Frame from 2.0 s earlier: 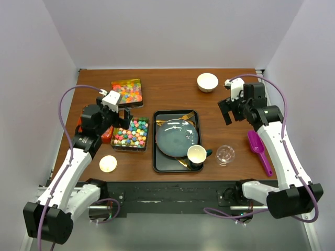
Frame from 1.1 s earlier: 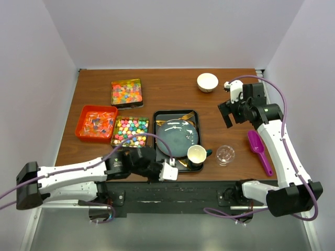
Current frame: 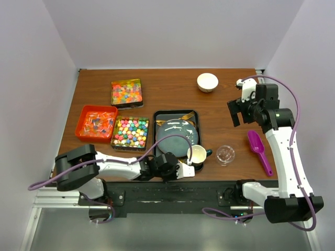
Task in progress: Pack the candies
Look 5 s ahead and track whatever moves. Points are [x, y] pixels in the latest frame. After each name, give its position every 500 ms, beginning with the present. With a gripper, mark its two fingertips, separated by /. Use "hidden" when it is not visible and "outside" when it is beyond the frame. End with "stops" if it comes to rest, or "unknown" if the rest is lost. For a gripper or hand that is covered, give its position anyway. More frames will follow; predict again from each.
black serving tray: [178, 141] [178, 132] [178, 120] [176, 108] [173, 98] [173, 93] [172, 91] stops
blue-grey plate: [177, 138] [178, 129] [177, 118] [174, 106] [172, 95] [172, 90] [172, 88] stops
dark green mug: [197, 156] [197, 146] [198, 131] [196, 117] [191, 106] [188, 102] [188, 99] stops
gold fork: [176, 119] [178, 111] [175, 101] [172, 91] [172, 81] [172, 77] [173, 75] stops
robot's left gripper: [177, 174]/[177, 174] [183, 162]/[183, 162] [189, 148]/[189, 148] [183, 136]/[183, 136] [178, 123]/[178, 123] [176, 117]/[176, 117] [176, 115]/[176, 115] [171, 117]/[171, 118] [156, 125]/[163, 139] [137, 127]/[146, 139] [127, 117]/[138, 127]
robot's right gripper: [233, 118]/[253, 111] [233, 118]/[252, 111] [232, 118]/[251, 111] [230, 112]/[249, 105] [227, 106]/[245, 99] [226, 104]/[244, 98] [226, 104]/[245, 98] [229, 104]/[248, 97] [228, 149]/[237, 136] [229, 153]/[232, 144] [224, 149]/[225, 148]

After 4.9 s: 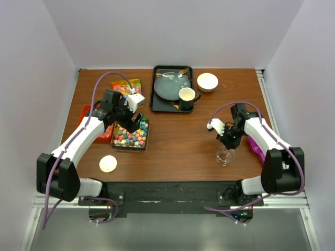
clear glass jar: [225, 155] [204, 162] [188, 169] [177, 172] stops
tin of star candies: [130, 134] [130, 134] [130, 134] [130, 134] [131, 134] [135, 134] [164, 133] [185, 131] [197, 130] stops
robot's left gripper: [128, 118]/[139, 128] [121, 114]/[133, 123] [110, 115]/[123, 123] [113, 116]/[125, 124] [138, 127]/[143, 130] [150, 132]/[153, 134] [172, 145]/[172, 146] [198, 146]/[198, 146] [200, 138]/[201, 148] [195, 120]/[201, 135] [184, 112]/[191, 125]
robot's right gripper: [227, 148]/[227, 146] [205, 153]/[205, 153] [179, 160]/[179, 159] [176, 163]/[174, 154] [196, 130]/[204, 119] [205, 130]/[214, 121] [207, 128]/[216, 119] [226, 122]/[237, 116] [255, 129]/[268, 127] [256, 153]/[267, 148] [255, 160]/[263, 154]

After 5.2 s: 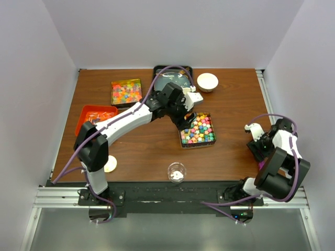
purple plastic scoop: [258, 152] [250, 152] [242, 153] [240, 153] [240, 153] [240, 154] [245, 154] [248, 152] [228, 135] [196, 105] [197, 108]
robot's left gripper: [183, 115]/[190, 127] [182, 116]/[189, 128] [183, 116]/[190, 128] [183, 116]/[191, 128] [216, 121]/[217, 134] [231, 127]/[230, 140] [238, 139]/[238, 146] [234, 145]/[234, 145] [215, 123]/[215, 123] [178, 100]/[178, 100] [179, 107]/[179, 107]
robot's right gripper: [256, 160]/[264, 153] [250, 163]/[258, 158] [249, 158]/[257, 153] [243, 160]/[251, 154] [247, 150]/[256, 145] [256, 134]/[266, 130] [258, 135]/[269, 130] [259, 132]/[270, 128] [251, 119]/[262, 110] [219, 110]/[224, 95] [208, 111]/[210, 96]

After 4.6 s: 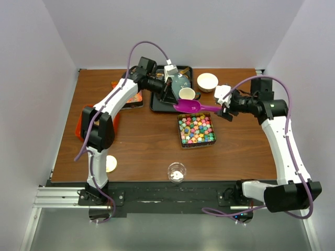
purple plastic scoop: [196, 107] [197, 108] [197, 107] [197, 108] [196, 109] [196, 111] [205, 112] [209, 112] hidden hidden hidden
robot's left gripper: [179, 103]/[179, 103] [179, 106]/[179, 106] [179, 105]/[179, 105] [179, 106]/[179, 106] [179, 108]/[179, 108] [177, 108]/[178, 109] [159, 123]/[166, 132] [173, 135]/[179, 145] [178, 138]/[184, 149] stops
robot's right gripper: [214, 112]/[218, 97] [208, 110]/[209, 96] [210, 113]/[210, 99] [205, 113]/[205, 104] [206, 114]/[206, 108] [206, 114]/[206, 110] [218, 113]/[217, 109] [222, 108]/[221, 104] [219, 108]/[217, 105] [215, 112]/[212, 109] [217, 115]/[214, 112]

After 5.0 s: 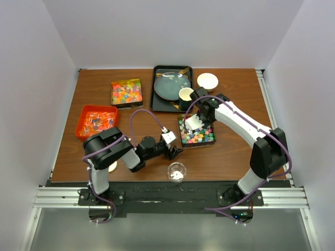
purple plastic scoop: hidden [205, 129] [203, 130] [202, 131] [199, 131] [198, 130] [198, 129] [198, 129] [198, 127] [201, 140] [205, 151]
robot's left gripper: [178, 139]/[183, 149] [177, 142]/[183, 151] [178, 140]/[184, 148] [179, 138]/[185, 146] [175, 133]/[181, 142] [168, 133]/[174, 143] [162, 132]/[168, 142] [159, 124]/[167, 133] [148, 117]/[156, 126] [138, 121]/[149, 132] [127, 111]/[141, 122]
robot's right gripper: [217, 115]/[214, 112] [217, 119]/[215, 116] [209, 124]/[206, 121] [207, 131]/[206, 128] [204, 132]/[204, 128] [204, 131]/[203, 128] [204, 132]/[204, 128] [204, 133]/[204, 129] [205, 133]/[207, 129] [211, 138]/[211, 133] [219, 152]/[218, 147]

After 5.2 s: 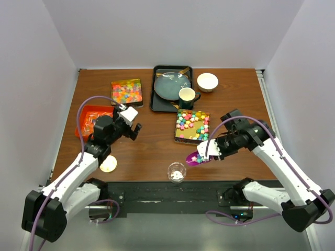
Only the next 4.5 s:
clear glass jar: [177, 173] [177, 173] [175, 173] [173, 175] [173, 175] [173, 174] [172, 172] [169, 166] stops
purple plastic scoop: [206, 155] [199, 160] [194, 160] hidden [210, 134] [209, 131] [209, 130] [208, 132] [198, 130] [190, 127]
robot's left gripper: [128, 114]/[141, 125] [127, 115]/[141, 127] [132, 120]/[144, 132] [148, 130]/[155, 145] [171, 149]/[174, 164] [172, 151]/[175, 163] [170, 154]/[173, 164] [163, 144]/[168, 155] [170, 127]/[174, 142] [159, 119]/[165, 132]
robot's right gripper: [219, 152]/[217, 148] [212, 155]/[209, 150] [206, 151]/[203, 147] [208, 149]/[206, 145] [225, 141]/[226, 136] [223, 138]/[224, 134] [222, 136]/[223, 132] [222, 136]/[224, 131] [207, 132]/[207, 128] [204, 132]/[204, 127]

